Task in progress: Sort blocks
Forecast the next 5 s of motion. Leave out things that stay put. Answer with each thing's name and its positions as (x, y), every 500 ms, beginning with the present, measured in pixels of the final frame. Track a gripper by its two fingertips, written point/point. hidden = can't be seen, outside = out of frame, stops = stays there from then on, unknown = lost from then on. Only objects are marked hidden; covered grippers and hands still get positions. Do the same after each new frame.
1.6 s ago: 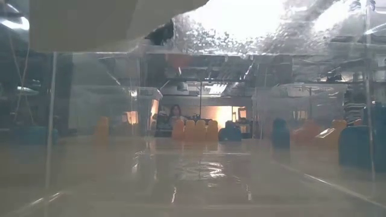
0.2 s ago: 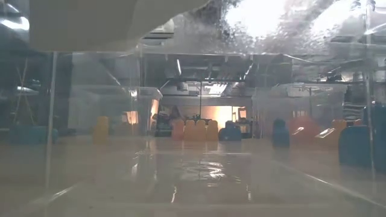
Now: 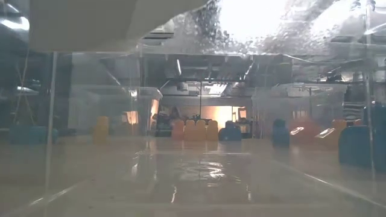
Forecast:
right gripper: outside outside outside (158, 90)/(182, 101) outside outside outside (356, 118)/(371, 115) (346, 123)/(361, 120) stops

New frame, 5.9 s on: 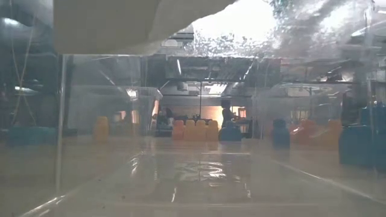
clear plastic bin with label: (217, 116) (217, 116) (217, 116) (209, 117) (202, 118) stops
red block: (178, 130) (178, 130) (178, 130) (178, 130) (178, 130) (178, 130) (178, 130) (178, 130) (184, 131) (189, 132) (192, 132)
right gripper: (349, 124)/(363, 121) (350, 124)/(364, 121) outside outside (176, 89)/(186, 87) (169, 96)/(177, 92) (177, 115)/(183, 112) (171, 125)/(183, 123) outside outside outside

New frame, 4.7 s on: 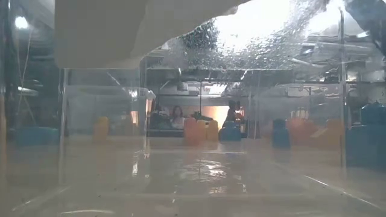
red block: (192, 132) (192, 132) (192, 132) (210, 109) (264, 73) (306, 94) (311, 124) (312, 129) stops
right gripper: outside outside (179, 142)/(201, 140) (201, 115)/(220, 112) (255, 76)/(274, 75) (293, 77)/(320, 75) outside (364, 33)/(382, 27) (362, 66)/(382, 61) (359, 115)/(382, 111) (338, 69)/(365, 65)

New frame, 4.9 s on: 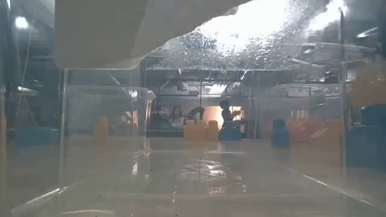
yellow two-stud block: (370, 88) (276, 38) (221, 49) (194, 101) (178, 133) (178, 133) (178, 133) (178, 133) (178, 133) (180, 133) (189, 133)
yellow one-stud block: (101, 130) (101, 130) (101, 130) (101, 130) (101, 130) (101, 130) (101, 130) (99, 130) hidden hidden (144, 154)
left gripper: outside outside outside outside outside (104, 121)/(110, 116) (98, 132)/(107, 129) (92, 131)/(105, 128) outside outside outside
right gripper: (357, 78)/(384, 75) (261, 33)/(289, 28) outside outside outside outside outside outside outside outside outside

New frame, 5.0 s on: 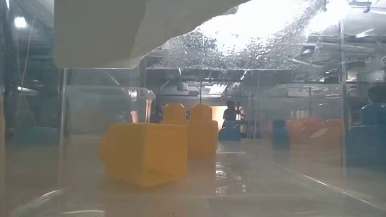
yellow one-stud block: (144, 154) (144, 154) (144, 154) (144, 154) (144, 154) (144, 154) (131, 157) (80, 168) stops
yellow one-stud block: (2, 137) (2, 137) (2, 137) (2, 137) (13, 60) hidden (194, 101) (169, 151) stops
right gripper: outside outside outside outside outside outside outside outside outside (361, 92)/(382, 88) (363, 121)/(382, 118)

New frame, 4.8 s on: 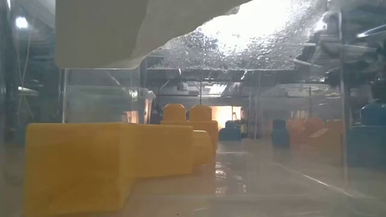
right gripper: (363, 121)/(382, 118) (364, 121)/(382, 118) (364, 121)/(382, 118) outside outside (333, 119)/(344, 117) (329, 125)/(343, 123) (331, 119)/(346, 117) (333, 113)/(349, 111) (334, 111)/(351, 109) (333, 124)/(349, 122)

